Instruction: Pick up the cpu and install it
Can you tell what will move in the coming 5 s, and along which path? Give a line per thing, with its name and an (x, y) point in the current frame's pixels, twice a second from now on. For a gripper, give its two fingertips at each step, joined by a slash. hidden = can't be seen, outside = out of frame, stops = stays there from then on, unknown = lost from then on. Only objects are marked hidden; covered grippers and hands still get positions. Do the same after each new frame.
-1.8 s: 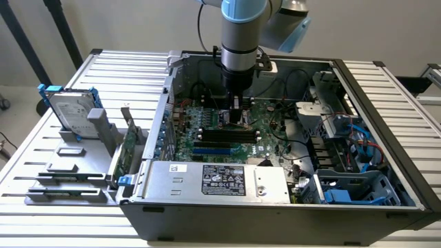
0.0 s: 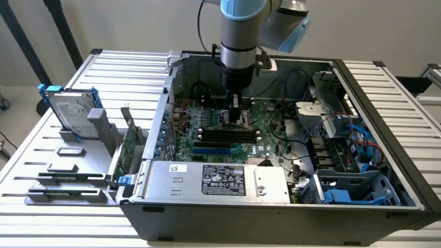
gripper: (233, 124)/(232, 110) (231, 123)/(231, 109) (229, 120)/(228, 109) (226, 117)/(225, 110) (222, 112)/(222, 112) (219, 111)/(219, 111) (219, 111)/(219, 111) (219, 111)/(219, 111) (219, 111)/(219, 111) (225, 110)/(225, 110) (233, 109)/(233, 109)

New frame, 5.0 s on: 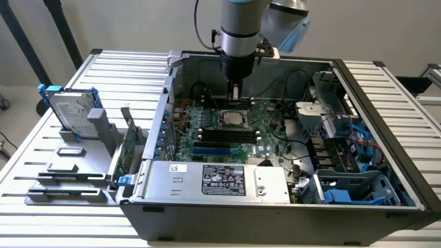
gripper: (233, 109)/(233, 109) (242, 107)/(242, 107) (251, 105)/(251, 105) (260, 103)/(260, 102) (269, 102)/(269, 101) (274, 102)/(274, 102) (274, 104)/(274, 104) (273, 107)/(273, 107) (273, 109)/(273, 109) (271, 111)/(271, 110) (268, 110)/(268, 110)

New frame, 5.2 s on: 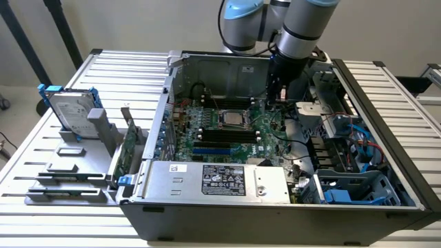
metal CPU socket cover frame: (253, 110) (251, 110) (249, 110) (245, 112) (241, 114) (237, 116) (234, 117) stops
gripper: (268, 110)/(268, 109) (266, 109)/(266, 108) (262, 108)/(262, 108) (259, 107)/(259, 107) (256, 106)/(255, 106) (252, 106)/(252, 105) (247, 105)/(247, 105) (243, 105)/(243, 105) (236, 106)/(236, 106) (230, 108)/(230, 108) (226, 111)/(226, 110)

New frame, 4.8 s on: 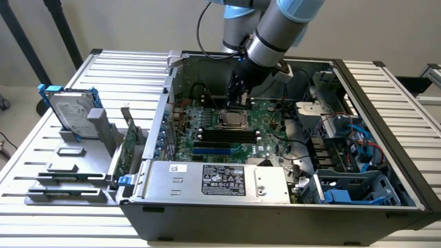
gripper: (227, 109)/(227, 109) (223, 112)/(223, 112) (222, 115)/(222, 115) (221, 117)/(221, 117) (221, 118)/(221, 118) (220, 119)/(220, 119) (220, 117)/(220, 116) (218, 113)/(218, 113) (212, 109)/(212, 109) (207, 106)/(207, 106) (202, 105)/(202, 105)

